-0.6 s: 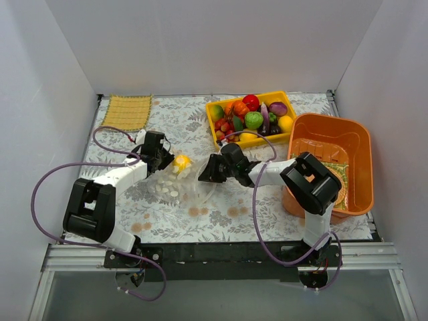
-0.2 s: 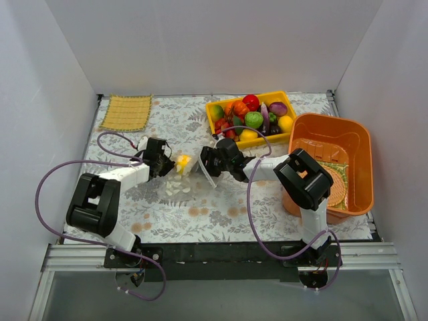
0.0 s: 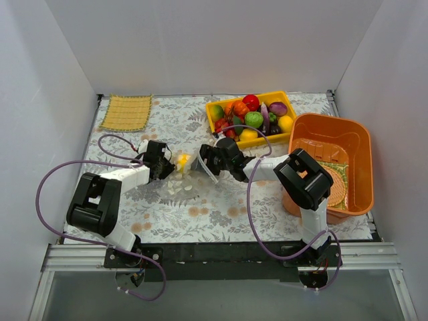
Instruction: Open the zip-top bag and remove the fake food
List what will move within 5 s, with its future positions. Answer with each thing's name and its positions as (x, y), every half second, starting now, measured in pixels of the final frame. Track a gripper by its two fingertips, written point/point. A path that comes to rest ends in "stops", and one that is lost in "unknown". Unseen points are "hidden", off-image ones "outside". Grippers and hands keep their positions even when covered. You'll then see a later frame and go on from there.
clear zip-top bag with white dots: (187, 175) (187, 171) (186, 167) (187, 168) (191, 173) (195, 177) (197, 179) stops
yellow fake fruit: (183, 161) (186, 160) (189, 159) (191, 161) (198, 166) (211, 166) (229, 151) (251, 123) (268, 108) (274, 115) (276, 119)
robot's right gripper: (189, 168)/(199, 170) (184, 161)/(196, 163) (178, 157)/(193, 157) (184, 160)/(194, 160) (195, 168)/(206, 168) (207, 164)/(218, 162) (222, 155)/(234, 154) (251, 116)/(264, 117) (266, 107)/(279, 109) (274, 114)/(287, 116) (270, 114)/(285, 116)

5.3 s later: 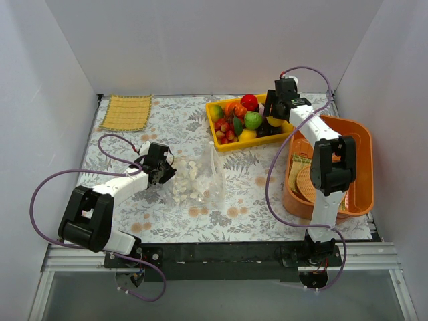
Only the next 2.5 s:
robot's left gripper: (172, 174)/(172, 173) (172, 174)/(173, 173) (172, 174)/(173, 173) (172, 173)/(172, 172) (172, 172)/(173, 171) (163, 167)/(181, 155)
robot's right gripper: (269, 114)/(286, 116) (268, 115)/(286, 117) (268, 114)/(287, 117) (270, 112)/(288, 115) (269, 106)/(288, 109) (233, 128)/(254, 126)

